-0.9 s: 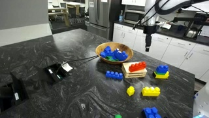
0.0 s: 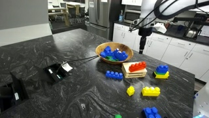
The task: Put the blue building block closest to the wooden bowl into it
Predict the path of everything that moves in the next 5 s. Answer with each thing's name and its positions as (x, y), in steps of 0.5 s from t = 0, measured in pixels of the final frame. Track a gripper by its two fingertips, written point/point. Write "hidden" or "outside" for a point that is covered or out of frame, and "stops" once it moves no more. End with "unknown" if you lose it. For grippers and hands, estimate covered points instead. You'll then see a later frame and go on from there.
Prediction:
gripper: (141, 48)/(141, 53) (138, 48)/(136, 54) (136, 50)/(135, 57) (126, 56)/(126, 64) (121, 57)/(121, 66) (119, 60)/(120, 70) (114, 68)/(115, 77) (114, 68)/(115, 77) (115, 69)/(114, 78) (115, 72)/(113, 80) (116, 73)/(114, 81)

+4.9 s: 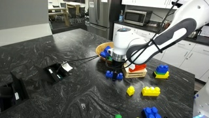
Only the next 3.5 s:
long blue four-stud block: (114, 75) (114, 76) (113, 77) (112, 75) (109, 67) (109, 53) (111, 56) (110, 56)
gripper: (115, 72)/(114, 81) (115, 75)/(114, 80) (115, 76)/(114, 79) (113, 75)/(113, 79) (111, 67)/(111, 71) (109, 53)/(108, 56) (113, 52)/(111, 55) (113, 51)/(110, 55)

